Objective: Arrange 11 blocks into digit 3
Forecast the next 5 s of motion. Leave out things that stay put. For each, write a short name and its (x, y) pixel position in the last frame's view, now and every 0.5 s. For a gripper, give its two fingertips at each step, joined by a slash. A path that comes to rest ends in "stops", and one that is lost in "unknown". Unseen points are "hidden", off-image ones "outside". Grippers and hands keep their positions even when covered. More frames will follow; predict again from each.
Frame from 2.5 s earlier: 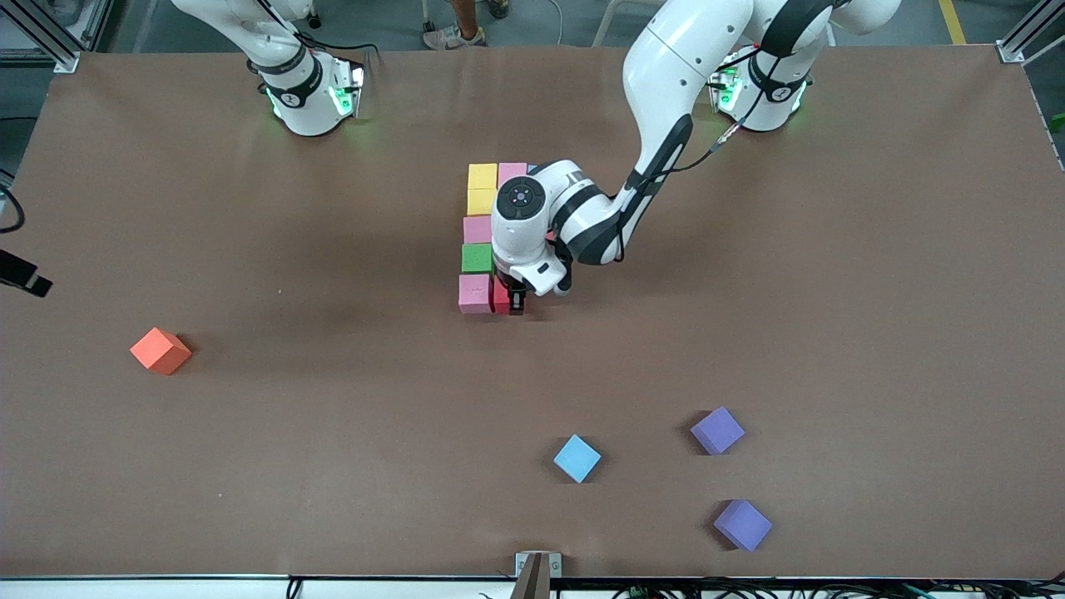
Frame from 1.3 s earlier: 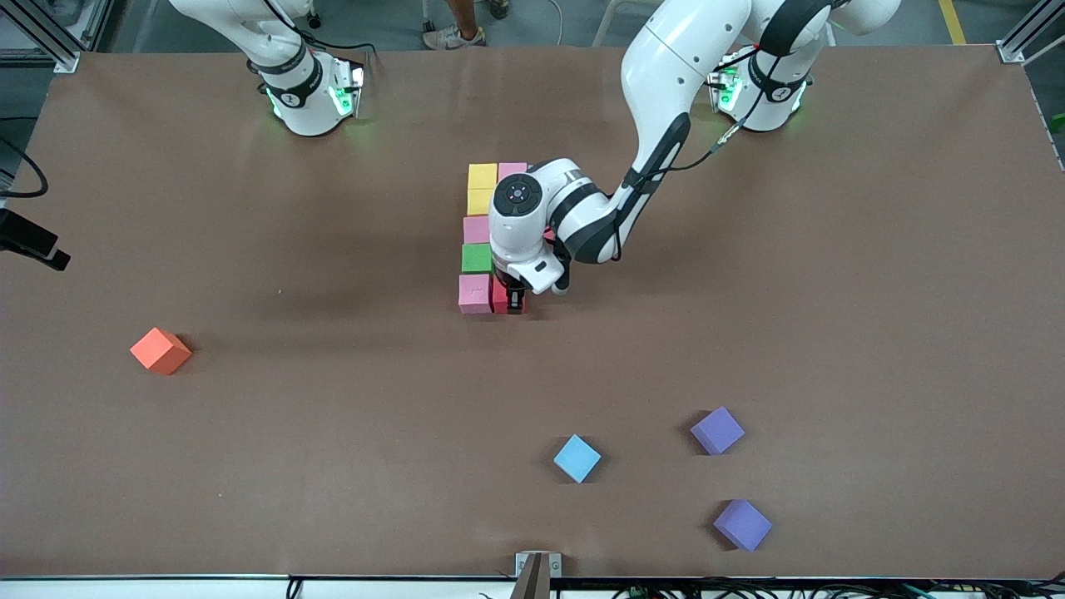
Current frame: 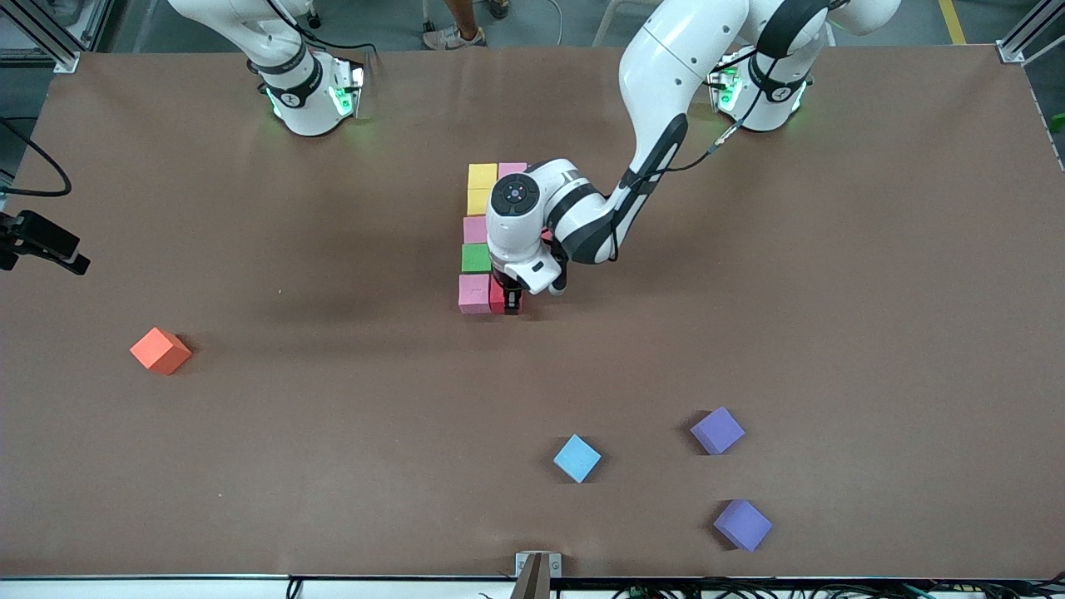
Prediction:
purple block: (717, 429) (717, 429) (717, 429) (717, 429) (717, 429) (717, 429) (717, 429) (710, 425) (675, 402) (619, 348) (578, 320)
robot's left gripper: (511, 305)/(512, 288) (508, 314)/(510, 276) (525, 324)/(536, 285) (604, 372)/(626, 331) (699, 414)/(728, 377) (704, 442)/(734, 410) (707, 440)/(741, 412) (712, 435)/(725, 425) (674, 407)/(680, 398) (620, 344)/(622, 334) (579, 322)/(578, 311)

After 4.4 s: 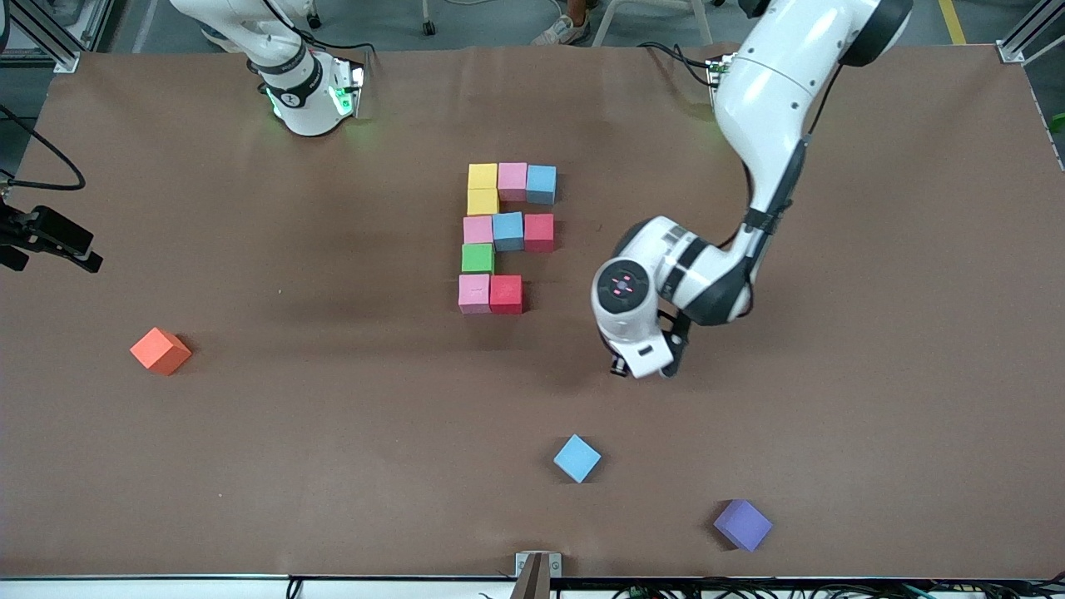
purple block: (627, 354) (583, 322) (556, 312) (540, 293) stops
robot's left gripper: (629, 355)/(632, 345) (585, 324)/(584, 314) (553, 319)/(552, 309) (535, 300)/(534, 291) (533, 297)/(533, 287) (534, 310)/(532, 270) (549, 311)/(553, 266) (687, 371)/(700, 318) (819, 367)/(847, 318) (890, 309)/(941, 281) (902, 259)/(967, 247)

